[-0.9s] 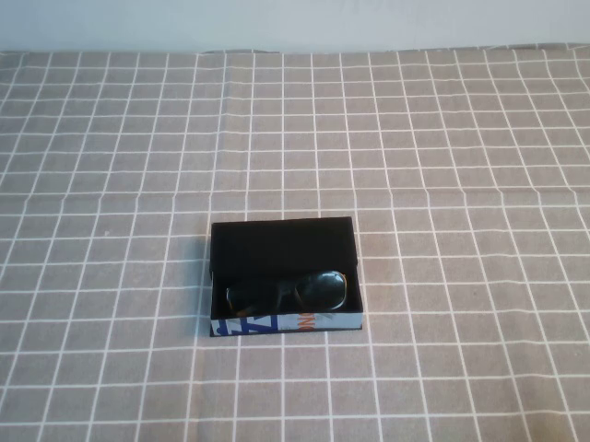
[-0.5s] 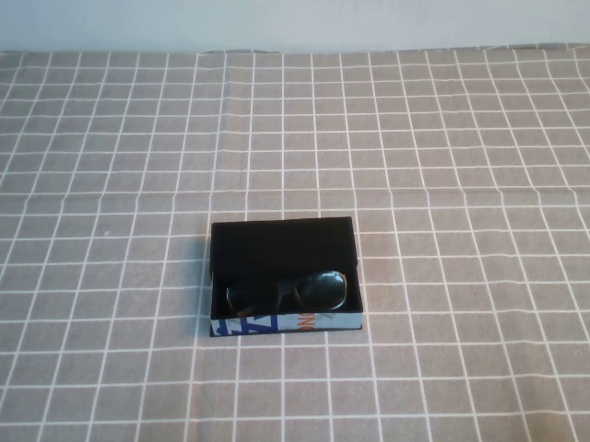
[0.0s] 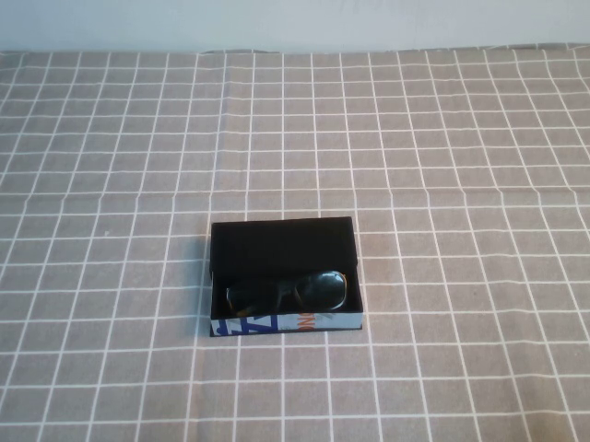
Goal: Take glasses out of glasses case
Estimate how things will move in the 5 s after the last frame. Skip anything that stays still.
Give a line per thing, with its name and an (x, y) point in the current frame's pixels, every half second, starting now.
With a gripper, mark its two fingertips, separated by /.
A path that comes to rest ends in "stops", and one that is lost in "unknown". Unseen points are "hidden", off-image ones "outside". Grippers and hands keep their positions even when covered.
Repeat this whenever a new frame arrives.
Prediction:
black-framed glasses: (287, 294) (287, 294) (287, 294) (287, 294) (287, 294) (288, 299) (289, 305) (289, 305) (289, 305) (289, 302) (280, 244)
robot's right gripper: outside outside outside outside (457, 223)/(457, 223) (315, 284)/(316, 276) (292, 305)/(290, 278) (289, 301)/(286, 276) (289, 300)/(287, 276) (294, 311)/(291, 287) (286, 262)/(286, 255)

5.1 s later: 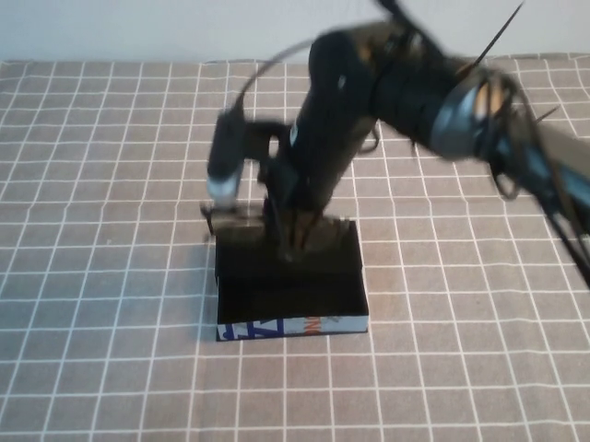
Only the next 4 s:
black-framed glasses: (277, 229) (382, 161) (437, 284) (440, 303) stops
robot's right gripper: (276, 232)/(277, 225) (405, 160)/(412, 157) (430, 273)/(436, 274) (431, 296)/(442, 298) (446, 297)/(474, 301) (565, 321)/(565, 321) outside outside outside

